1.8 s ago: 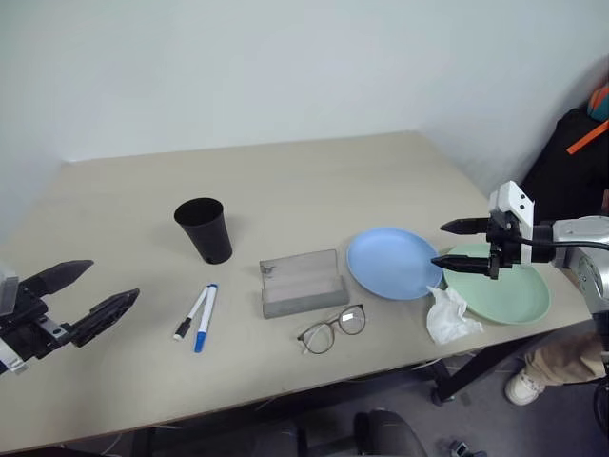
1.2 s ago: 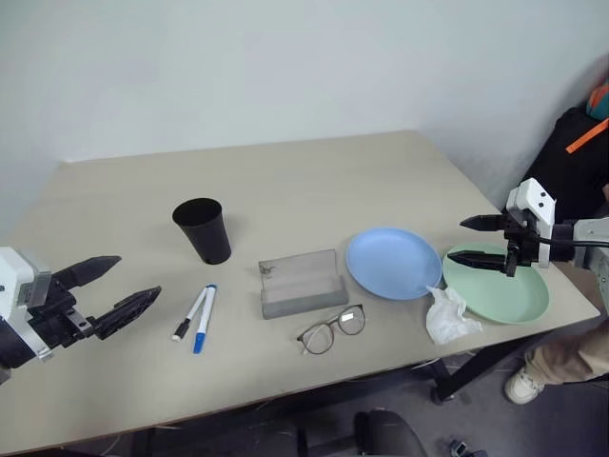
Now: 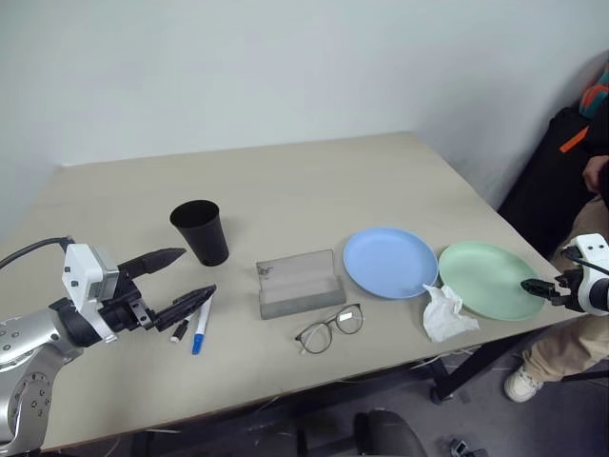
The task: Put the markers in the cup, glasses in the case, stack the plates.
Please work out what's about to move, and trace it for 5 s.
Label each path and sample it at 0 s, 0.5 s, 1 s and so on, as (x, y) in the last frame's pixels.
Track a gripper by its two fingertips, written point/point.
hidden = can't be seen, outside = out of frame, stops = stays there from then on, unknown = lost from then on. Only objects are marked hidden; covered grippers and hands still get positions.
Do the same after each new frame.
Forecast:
green plate: (492, 281) (491, 281) (488, 242) (446, 221) (405, 251) (388, 258) (389, 259) stops
left gripper: (187, 250)/(216, 286) (187, 249)/(217, 285) (187, 249)/(218, 285) (187, 251)/(218, 286) (187, 257)/(219, 292) (190, 260)/(220, 295) (190, 259)/(220, 294) (190, 258)/(220, 293) (192, 257)/(221, 295) (195, 261)/(222, 302) (196, 264)/(222, 305)
right gripper: (521, 283)/(525, 290) (529, 278)/(532, 283) (531, 240)/(534, 244) (488, 215)/(490, 219) (442, 237)/(444, 240) (423, 243)/(425, 246) (424, 242)/(426, 246) (428, 240)/(430, 245) (443, 261)/(441, 272) (446, 286)/(440, 300) (445, 299)/(441, 309)

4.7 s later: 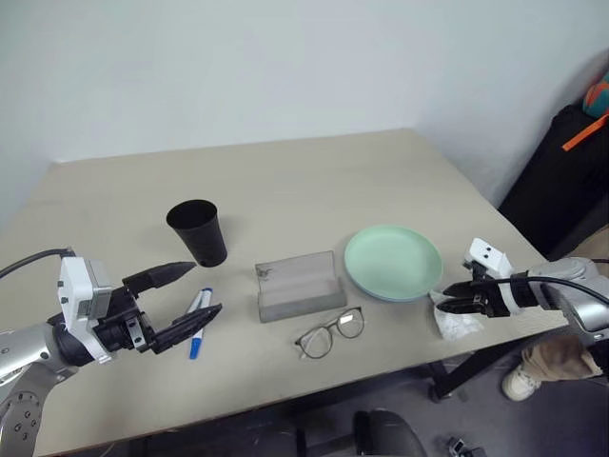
crumpled white tissue: (453, 317) (454, 315) (445, 315) (413, 244) (394, 266) stops
left gripper: (197, 264)/(223, 306) (195, 264)/(221, 305) (193, 264)/(220, 305) (193, 260)/(221, 300) (196, 258)/(226, 298) (257, 263)/(281, 303) (311, 282)/(329, 323) (322, 302)/(336, 340) (332, 313)/(341, 332) (337, 314)/(341, 321) (336, 306)/(338, 311)
right gripper: (442, 292)/(436, 307) (447, 303)/(445, 311) (441, 304)/(438, 308) (412, 233)/(412, 238) (404, 243)/(398, 258) (403, 233)/(402, 262) (398, 229)/(402, 265) (396, 231)/(399, 267) stops

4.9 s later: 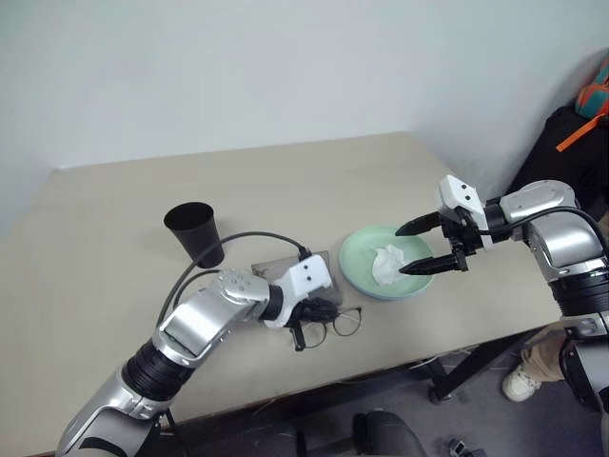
round-framed glasses: (328, 327) (328, 326) (327, 326) (327, 326) (330, 326) (336, 328) (324, 306) (305, 283) (296, 288) (296, 296) (297, 298)
left gripper: (338, 309)/(340, 314) (328, 291)/(330, 296) (324, 291)/(329, 317) (325, 301)/(333, 338) (333, 316)/(337, 334) (340, 328)/(342, 333) (327, 301)/(331, 307) (309, 279)/(311, 284) (299, 284)/(300, 289) (298, 293)/(298, 305) (298, 274)/(300, 294)

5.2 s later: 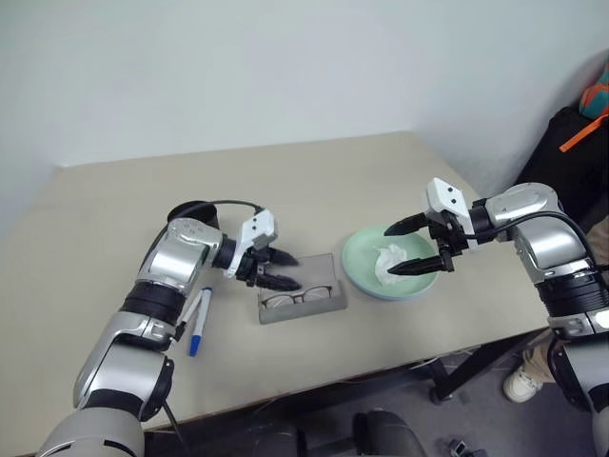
gray glasses case: (301, 288) (301, 292) (302, 297) (303, 302) stops
left gripper: (299, 263)/(302, 287) (300, 262)/(304, 276) (301, 272)/(304, 281) (302, 283)/(304, 287) (295, 282)/(296, 287) (282, 279)/(284, 285) (250, 276)/(259, 289) (203, 291)/(226, 305) (157, 306)/(194, 321) (143, 324)/(180, 337) (148, 333)/(180, 345)

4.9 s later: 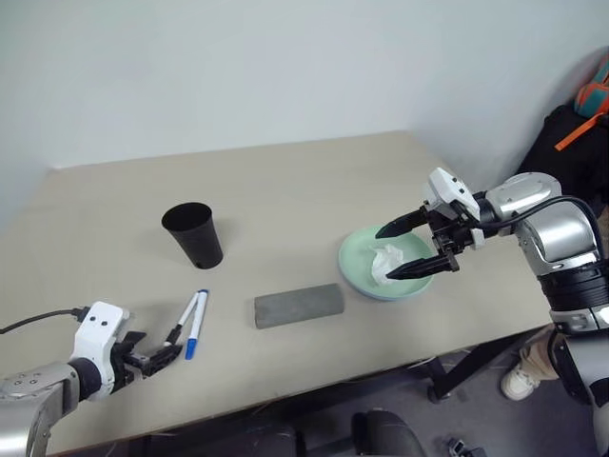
white marker with black cap: (184, 319) (179, 314) (177, 309) (189, 286) (204, 203) (195, 171) (181, 178) (183, 194) (178, 174) (180, 165) (173, 179)
left gripper: (147, 333)/(182, 347) (155, 331)/(173, 339) (165, 328)/(169, 330) (174, 306)/(179, 309) (180, 216)/(184, 225) (169, 169)/(169, 175) (164, 167)/(161, 170) (167, 182)/(165, 186) (164, 163)/(161, 168) (163, 152)/(161, 156) (157, 165)/(154, 169)
right gripper: (375, 236)/(385, 276) (374, 235)/(384, 275) (374, 233)/(383, 273) (373, 232)/(382, 271) (369, 231)/(378, 270) (366, 229)/(374, 268) stops

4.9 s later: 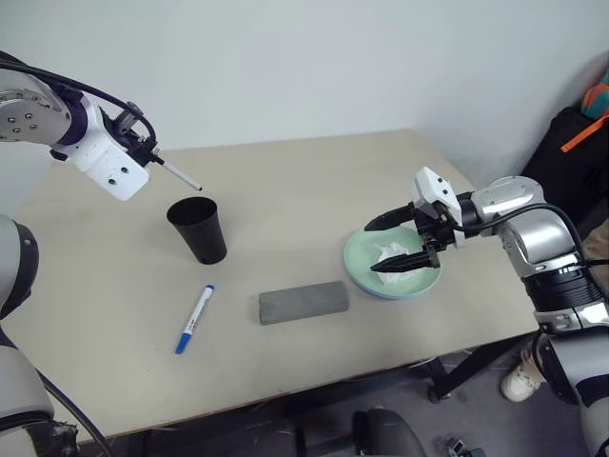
white marker with black cap: (175, 171) (172, 207) (193, 231) hidden hidden (190, 237) (190, 237) (190, 237) hidden hidden hidden
white marker with blue cap: (194, 323) (196, 317) (196, 317) (196, 317) (195, 318) (189, 322) (190, 323) (198, 324) (256, 227) (225, 156) (203, 160)
left gripper: (159, 157)/(156, 161) (155, 185)/(151, 192) (168, 175)/(163, 195) (175, 177)/(193, 205) (165, 221)/(203, 239) (186, 292)/(220, 298) (190, 300)/(209, 304) (204, 302)/(215, 305) (260, 206)/(270, 210) (220, 130)/(232, 132) (197, 134)/(209, 135)
right gripper: (364, 228)/(370, 268) (363, 228)/(369, 267) (362, 227)/(368, 266) (361, 227)/(367, 266) (359, 227)/(365, 266) (354, 227)/(361, 266) (354, 227)/(361, 266) (353, 226)/(360, 266) (352, 225)/(358, 264) (348, 225)/(355, 264) (347, 224)/(353, 263)

